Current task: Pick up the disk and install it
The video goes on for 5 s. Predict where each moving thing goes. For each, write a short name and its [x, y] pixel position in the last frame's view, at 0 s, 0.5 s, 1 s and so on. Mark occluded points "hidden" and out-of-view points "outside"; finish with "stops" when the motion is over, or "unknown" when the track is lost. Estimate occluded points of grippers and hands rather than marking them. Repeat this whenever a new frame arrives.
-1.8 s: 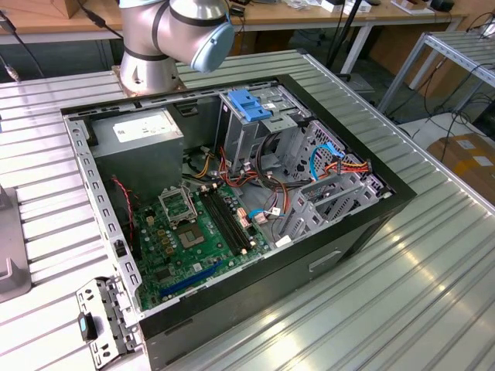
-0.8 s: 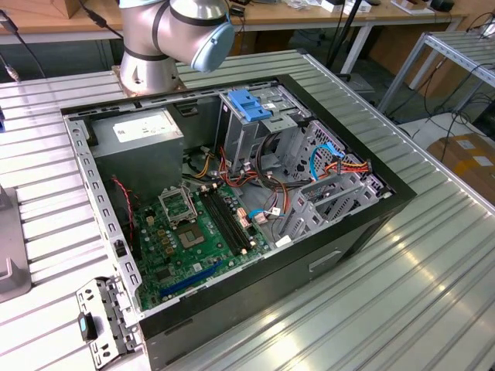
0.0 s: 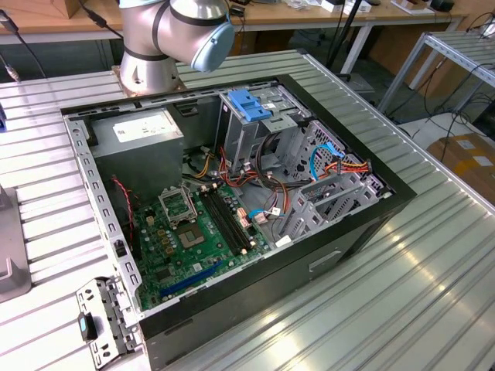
hard disk in blue caddy: [3, 119] [3, 118] [4, 118] [4, 117] [4, 115] [4, 114] [5, 112] [6, 110] [6, 107] [7, 105] [7, 103]

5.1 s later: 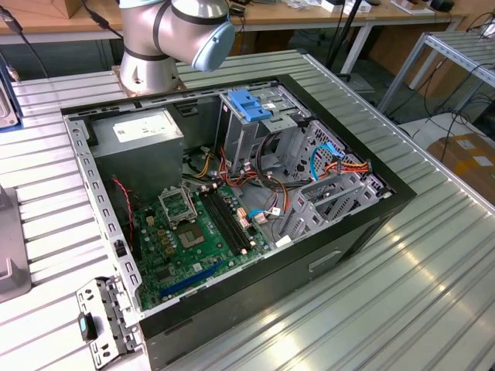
hard disk in blue caddy: [7, 103] [8, 101] [8, 99] [9, 97] [9, 95] [10, 93] [10, 90] [10, 89] [11, 87] stops

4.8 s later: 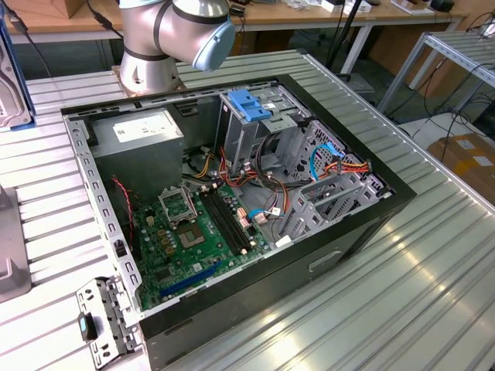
hard disk in blue caddy: [12, 84] [12, 83] [12, 81] [13, 80] [16, 74] [18, 71] [20, 69] [21, 69] stops

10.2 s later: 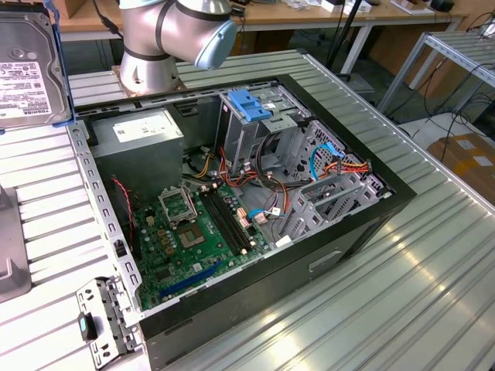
hard disk in blue caddy: [32, 66] [32, 66] [33, 66] [34, 66] [35, 65] [36, 65] [37, 65] [39, 65] stops

